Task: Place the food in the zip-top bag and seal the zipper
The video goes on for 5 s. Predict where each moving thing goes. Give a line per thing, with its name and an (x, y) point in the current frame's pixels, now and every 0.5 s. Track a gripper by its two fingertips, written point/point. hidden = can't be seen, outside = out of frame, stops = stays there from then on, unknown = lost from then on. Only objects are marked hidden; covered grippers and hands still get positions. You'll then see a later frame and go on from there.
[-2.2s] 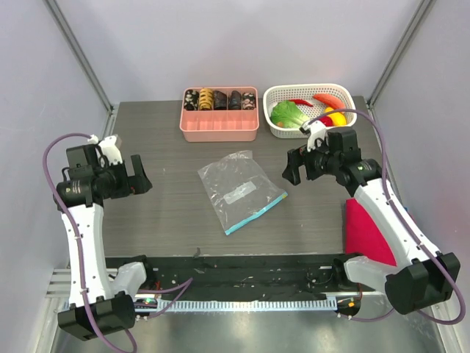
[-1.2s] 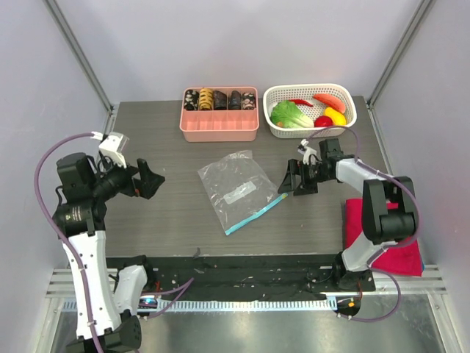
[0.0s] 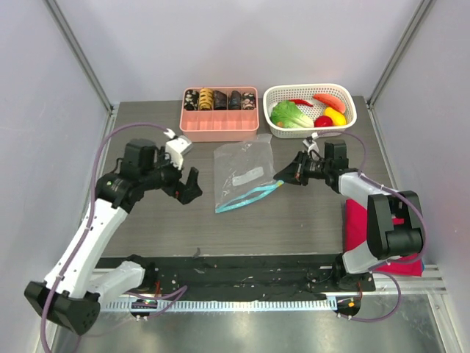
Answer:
clear zip-top bag with blue zipper: (245, 174) (239, 181) (230, 190) (216, 190) (195, 183) (198, 184) (201, 183) (204, 188) (201, 189) (206, 178) (212, 166)
left gripper: (201, 193)/(195, 168) (243, 193)/(224, 203) (248, 203)/(223, 217) (210, 211)/(206, 211) (210, 188)/(206, 189) (215, 183)/(213, 184) (207, 182)/(203, 183) (210, 176)/(200, 179) (225, 175)/(214, 177) (210, 170)/(205, 170) (198, 159)/(195, 160)
right gripper: (274, 177)/(277, 179) (268, 181)/(271, 182) (261, 182)/(264, 184) (242, 174)/(248, 177) (237, 156)/(250, 160) (227, 176)/(237, 177) (229, 182)/(232, 183) (230, 187)/(233, 187) (224, 182)/(228, 183) (230, 174)/(233, 175) (240, 168)/(246, 169)

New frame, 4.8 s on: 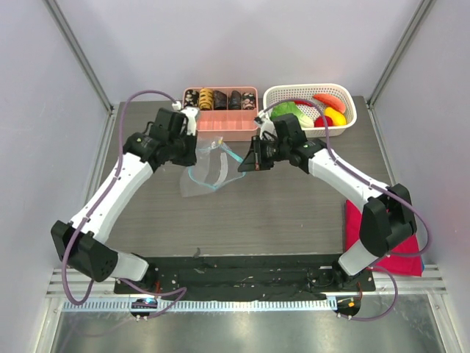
clear zip-top bag with blue zipper: (210, 168) (214, 164) (204, 167) (204, 167) (204, 167) (205, 166) (209, 164) (210, 163) (213, 161) (224, 166) (229, 168)
green lettuce head: (290, 115) (290, 115) (290, 115) (290, 115) (290, 115) (292, 112) (301, 97) (302, 88) (311, 79) (298, 65) (255, 79)
left gripper: (195, 164)/(192, 165) (201, 155)/(198, 155) (208, 157)/(205, 157) (209, 157)/(206, 157) (209, 157)/(206, 157) (209, 157)/(207, 157) (210, 155)/(208, 155) (211, 155)/(208, 155) (213, 153)/(211, 153) (223, 157)/(221, 158) (229, 158)/(227, 159)
right gripper: (238, 170)/(241, 171) (243, 166)/(251, 166) (274, 122)/(294, 116) (277, 122)/(292, 120) (277, 120)/(289, 124) (286, 114)/(293, 117) (295, 97)/(304, 101) (293, 90)/(302, 93) (302, 75)/(310, 78) (297, 66)/(304, 77) (259, 80)/(265, 81)

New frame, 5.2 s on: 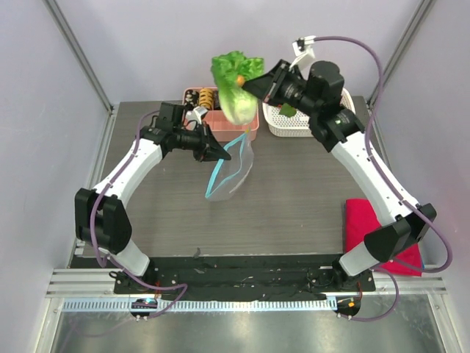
clear zip-top bag with blue zipper: (231, 168) (238, 172) (234, 176) (231, 171) (224, 170) (225, 183) (216, 182) (209, 180) (204, 180) (199, 183) (197, 185)
green lettuce head: (236, 86) (210, 117) (211, 127) (224, 136) (231, 137) (238, 141) (232, 147) (227, 148) (224, 148) (223, 161) (222, 161)
left gripper: (231, 158)/(229, 159) (233, 152)/(231, 153) (227, 157)/(225, 159) (221, 158)/(218, 160) (220, 155)/(218, 156) (224, 151)/(222, 152) (215, 147)/(213, 149) (209, 143)/(208, 145) stops
right gripper: (242, 86)/(248, 82) (218, 116)/(222, 111) (221, 131)/(224, 126) (231, 140)/(234, 136) (238, 139)/(244, 144) (244, 147)/(249, 152) (238, 155)/(243, 159) (232, 153)/(237, 157) (228, 147)/(233, 152) (228, 158)/(232, 163) (224, 164)/(229, 167)

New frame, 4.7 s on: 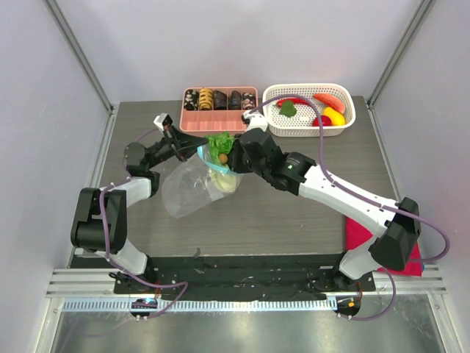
clear zip-top bag with blue zipper: (199, 184) (195, 186) (190, 193) (191, 195) (186, 188) (183, 184) stops
green lettuce head: (222, 162) (222, 160) (215, 170) (212, 171) (213, 168) stops
left gripper: (208, 140)/(206, 143) (209, 141)/(207, 143) (204, 148)/(203, 150) (206, 155)/(204, 157) (206, 156)/(205, 157) (207, 155)/(206, 157) (207, 152)/(206, 154) stops
right gripper: (227, 160)/(231, 164) (223, 165)/(228, 169) (211, 173)/(218, 180) (204, 181)/(212, 190) (212, 190)/(225, 198) (222, 191)/(241, 201) (248, 176)/(264, 185) (258, 173)/(274, 178) (245, 173)/(257, 178) (235, 171)/(245, 178) (228, 177)/(241, 181)

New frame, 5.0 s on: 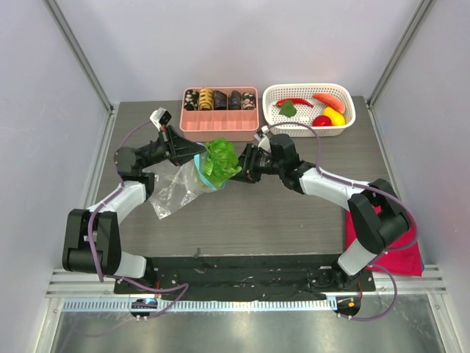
clear zip-top bag with blue zipper: (184, 182) (184, 181) (188, 176) (207, 180) (232, 198) (242, 203) (255, 199) (255, 195) (254, 192) (254, 190) (237, 186)
green lettuce head: (214, 165) (214, 164) (217, 160) (222, 166) (226, 186) (241, 199) (250, 202) (243, 196) (242, 187) (241, 184) (228, 183)
left gripper: (207, 149)/(206, 152) (207, 149)/(206, 152) (206, 145)/(204, 147) (204, 159)/(202, 161) (204, 197)/(200, 198) (208, 206)/(195, 210) (221, 212)/(201, 222) (221, 201)/(205, 213) (217, 199)/(200, 205) (222, 196)/(202, 201) (217, 181)/(208, 184)
right gripper: (228, 176)/(242, 181) (226, 180)/(237, 183) (230, 177)/(236, 180) (237, 172)/(240, 174) (241, 176)/(244, 178) (247, 184)/(250, 186) (250, 185)/(253, 186) (247, 179)/(249, 181) (244, 167)/(247, 169) (242, 163)/(245, 165) (248, 163)/(251, 165)

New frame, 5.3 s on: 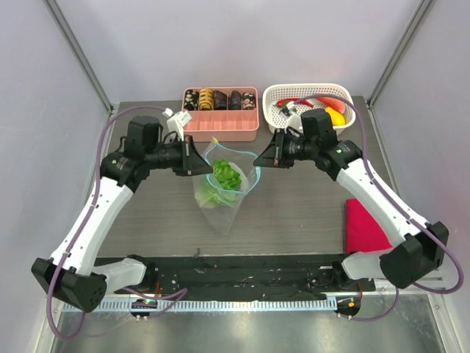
clear zip-top bag with blue zipper: (225, 184) (230, 193) (219, 197) (214, 199) (212, 197) (200, 194) (198, 195) (206, 189) (207, 188) (206, 190) (211, 195)
green lettuce head: (219, 182) (233, 194) (223, 207) (215, 207) (213, 206) (197, 196) (194, 200) (201, 196) (202, 194) (201, 196) (211, 203)
round red fruit: (322, 122) (322, 122) (322, 122) (322, 122) (322, 122) (322, 122) (308, 95) (247, 131) (218, 174) (214, 176) (210, 163)
left gripper: (213, 171)/(211, 173) (204, 182)/(201, 182) (203, 179)/(201, 180) (200, 178)/(198, 179) (195, 176)/(193, 177) (189, 172)/(187, 173) (189, 172)/(187, 174) (193, 165)/(191, 167) (195, 165)/(193, 167) stops
right gripper: (253, 163)/(256, 165) (253, 173)/(258, 174) (286, 109)/(309, 110) (308, 110)/(326, 110) (312, 123)/(328, 121) (313, 122)/(328, 121) (299, 92)/(317, 98) (240, 131)/(258, 138) (211, 178)/(229, 180) (205, 181)/(221, 184) (201, 166)/(214, 173)

